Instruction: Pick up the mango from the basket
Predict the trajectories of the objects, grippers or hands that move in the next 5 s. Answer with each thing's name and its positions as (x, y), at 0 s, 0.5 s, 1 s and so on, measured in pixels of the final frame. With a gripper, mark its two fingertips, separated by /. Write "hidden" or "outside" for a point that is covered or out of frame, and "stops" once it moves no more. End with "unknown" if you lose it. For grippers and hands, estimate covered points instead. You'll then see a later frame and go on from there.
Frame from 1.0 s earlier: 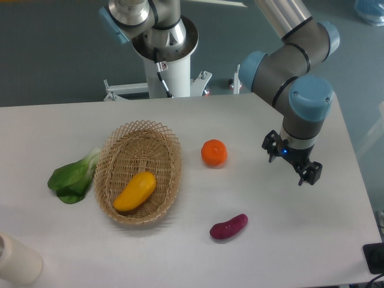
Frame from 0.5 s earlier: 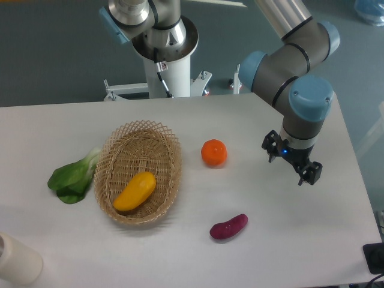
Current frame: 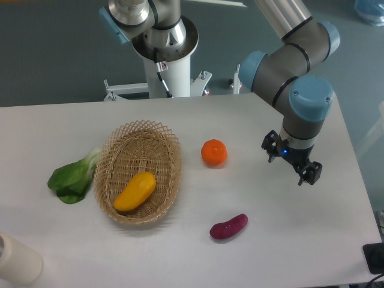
gripper: (301, 182)/(273, 161) (299, 182)/(272, 161) (288, 183)/(261, 162) (257, 192)/(231, 170) (214, 197)/(188, 176) (171, 201)/(145, 180) (158, 196)/(132, 176) (154, 195)/(127, 178) (152, 198)/(125, 181) (153, 196)/(143, 189) (149, 192)/(142, 187)

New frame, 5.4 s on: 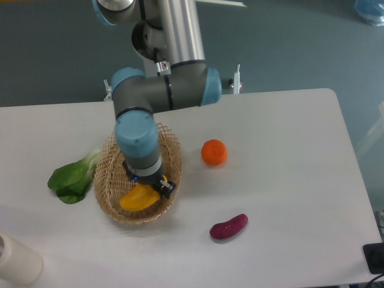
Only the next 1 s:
yellow mango: (143, 194) (172, 196) (218, 191)
gripper: (158, 192)/(151, 187) (187, 194)/(178, 190) (231, 190)/(221, 185)

